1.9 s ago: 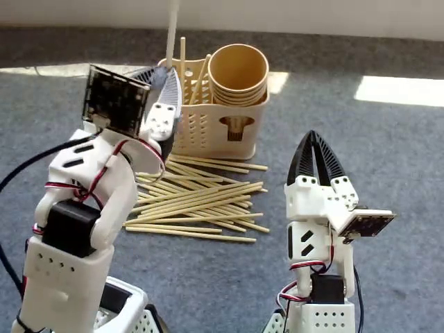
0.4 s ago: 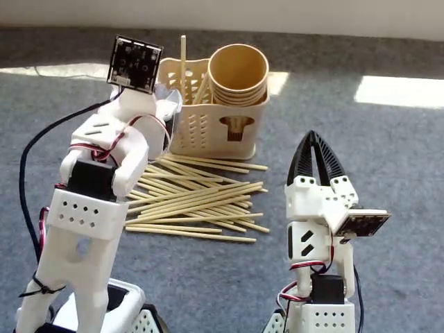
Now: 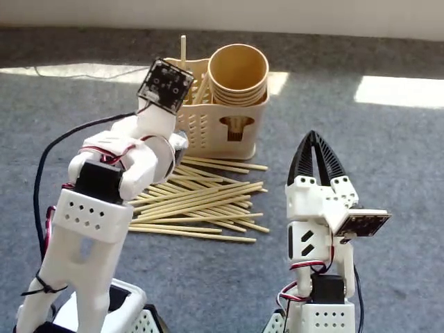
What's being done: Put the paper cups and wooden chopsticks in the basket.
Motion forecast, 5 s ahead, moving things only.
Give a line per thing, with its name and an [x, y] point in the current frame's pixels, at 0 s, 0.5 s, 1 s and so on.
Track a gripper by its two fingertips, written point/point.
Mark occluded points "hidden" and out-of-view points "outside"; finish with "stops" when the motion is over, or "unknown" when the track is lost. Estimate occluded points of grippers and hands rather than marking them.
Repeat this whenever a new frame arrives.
wooden chopstick: [200, 200] [200, 200] [200, 200] [200, 199] [201, 193] [196, 194] [194, 190] [197, 176] [207, 149] [218, 119] [206, 93]
wooden chopstick: [189, 210] [189, 210] [189, 210] [189, 207] [190, 200] [187, 200] [186, 195] [188, 185] [193, 198] [199, 218] [200, 222]
left gripper: [144, 128]/[165, 133] [163, 177]/[179, 192] [176, 189]/[187, 210] [184, 192]/[194, 210] [193, 192]/[200, 204] [190, 193]/[195, 201] [188, 189]/[193, 195] [187, 178]/[193, 185] [198, 150]/[205, 156] [212, 116]/[220, 122] [200, 87]/[210, 91]
right gripper: [310, 131]/[314, 131] [313, 131]/[317, 131] [319, 131]/[323, 131] stops

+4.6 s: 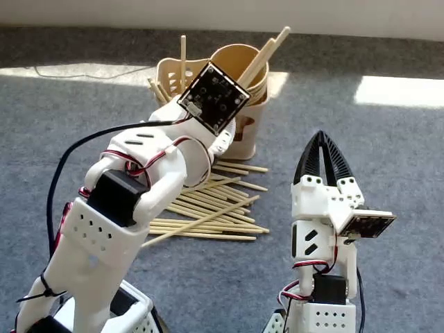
wooden chopstick: [221, 113] [203, 88] [184, 63] [170, 45] [172, 53] [176, 72] [180, 99] stops
left gripper: [215, 110]/[223, 115] [196, 81]/[207, 85] [178, 52]/[190, 56] [164, 31]/[177, 34] [167, 40]/[179, 43] [167, 49]/[185, 53] [162, 60]/[190, 67] [147, 87]/[173, 92] [148, 138]/[171, 147] [161, 169]/[179, 184] [174, 199]/[187, 220]

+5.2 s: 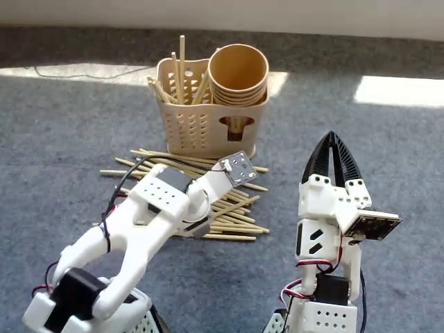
wooden chopstick: [200, 222] [197, 220] [194, 218] [193, 216] [192, 215] [191, 204] [190, 191] [189, 154] [200, 87] [192, 80] [184, 74]
wooden chopstick: [191, 234] [189, 229] [187, 223] [185, 224] stops
left gripper: [179, 212]/[190, 234] [183, 211]/[192, 230] [187, 210]/[194, 226] [186, 211]/[191, 222] [185, 211]/[189, 219] [183, 203]/[187, 210] [180, 191]/[185, 198] [182, 154]/[189, 160] [196, 80]/[206, 85] [187, 73]/[198, 76] [178, 66]/[189, 68]

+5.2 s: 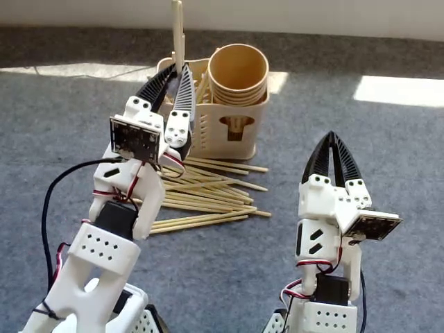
wooden chopstick: [180, 71] [181, 60] [181, 49] [181, 50] [182, 72] [183, 93] stops
left gripper: [175, 63]/[186, 65] [176, 50]/[186, 51] [176, 36]/[187, 37] [176, 32]/[189, 33] [175, 41]/[194, 43] [174, 50]/[198, 53] [170, 64]/[196, 66] [171, 71]/[200, 75] [157, 85]/[176, 86] [87, 128]/[108, 126] [55, 166]/[72, 158]

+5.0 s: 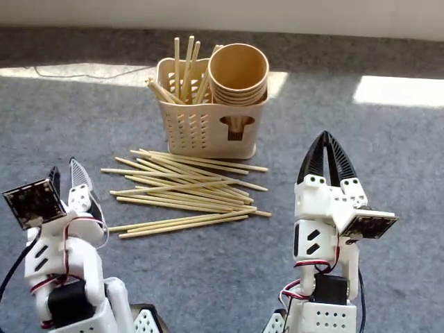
wooden chopstick: [192, 221] [192, 221] [192, 221] [192, 221] [192, 221] [192, 221] [192, 222] [191, 213] [190, 197] [184, 153] [163, 78]
left gripper: [55, 166]/[72, 158] [69, 196]/[85, 193] [69, 196]/[85, 193] [66, 198]/[82, 194] [64, 199]/[80, 196] [62, 200]/[78, 196] [62, 200]/[78, 196] [64, 200]/[80, 196] stops
right gripper: [323, 131]/[327, 131] [265, 170]/[269, 169] [235, 192]/[240, 189] [214, 204]/[220, 196] [192, 216]/[199, 203] [183, 220]/[190, 207] [183, 219]/[188, 209] [185, 210]/[189, 203] [187, 197]/[191, 192] [180, 153]/[186, 150] [157, 75]/[165, 72]

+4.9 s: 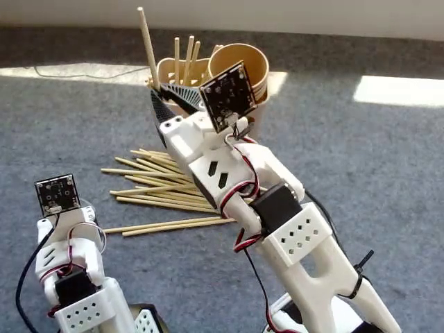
wooden chopstick: [157, 90] [183, 31] [180, 45] [189, 86] [191, 96] stops
left gripper: [67, 199]/[83, 196] [67, 199]/[83, 196] [67, 199]/[83, 196] [67, 199]/[83, 196] [67, 199]/[83, 196] [67, 199]/[83, 196] [58, 202]/[73, 199] stops
right gripper: [152, 89]/[160, 85] [177, 18]/[187, 17] [175, 37]/[183, 35] [174, 54]/[195, 41] [172, 101]/[197, 91] [171, 163]/[190, 152] [170, 213]/[183, 196] [169, 234]/[179, 215] [170, 232]/[179, 214] [176, 223]/[182, 212] [186, 219]/[191, 213]

